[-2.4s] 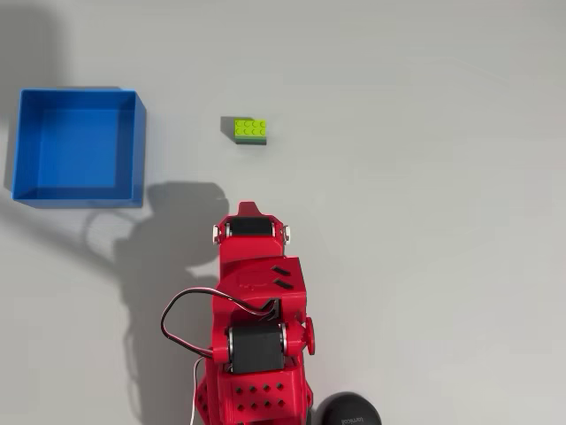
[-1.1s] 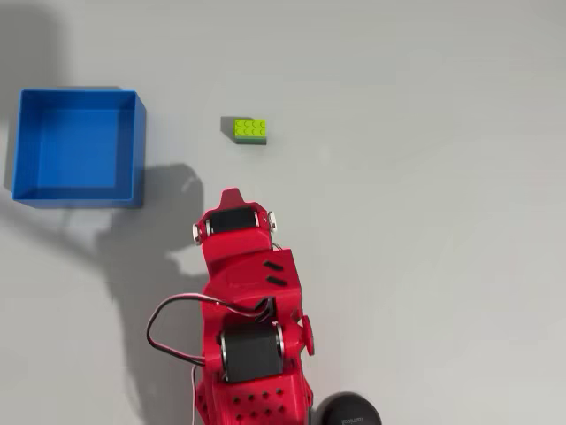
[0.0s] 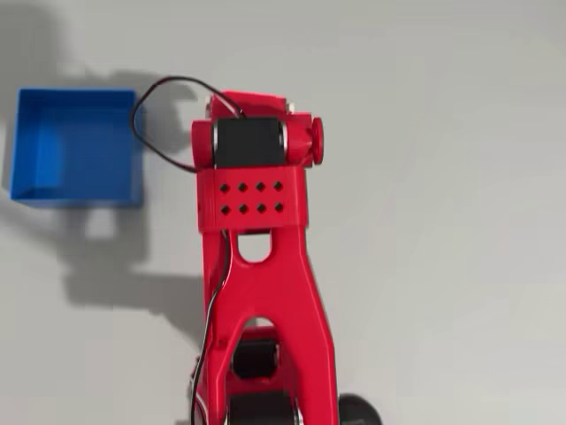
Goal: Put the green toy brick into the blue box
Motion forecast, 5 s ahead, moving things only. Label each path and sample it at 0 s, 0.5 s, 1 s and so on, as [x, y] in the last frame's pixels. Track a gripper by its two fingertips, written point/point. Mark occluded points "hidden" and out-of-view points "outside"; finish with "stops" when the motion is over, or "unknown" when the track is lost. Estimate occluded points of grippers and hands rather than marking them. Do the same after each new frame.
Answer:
red robot gripper: [249, 127]/[249, 147] [261, 113]/[260, 155] [270, 105]/[269, 155] [269, 105]/[267, 152] [261, 108]/[260, 150] [253, 111]/[253, 147] [250, 119]/[251, 145] [238, 121]/[240, 142] [207, 118]/[211, 141] [126, 131]/[135, 152] [87, 144]/[98, 164]

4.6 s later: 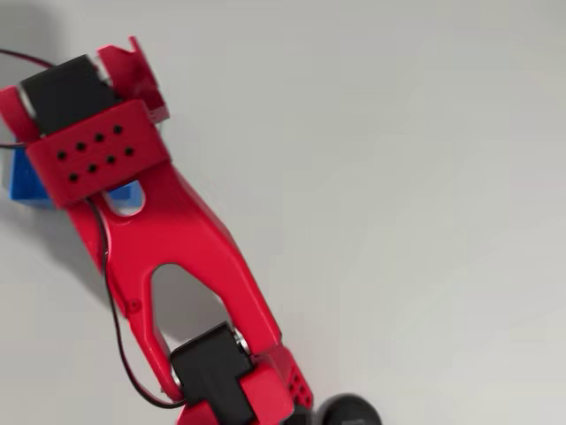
red robot gripper: [108, 134]/[118, 155] [81, 146]/[93, 166] [87, 142]/[97, 162] [79, 142]/[92, 166] [67, 142]/[85, 173] [64, 140]/[86, 174] [70, 125]/[90, 160] [134, 105]/[147, 143] [244, 121]/[246, 150] [250, 188]/[251, 199] [248, 193]/[249, 201]

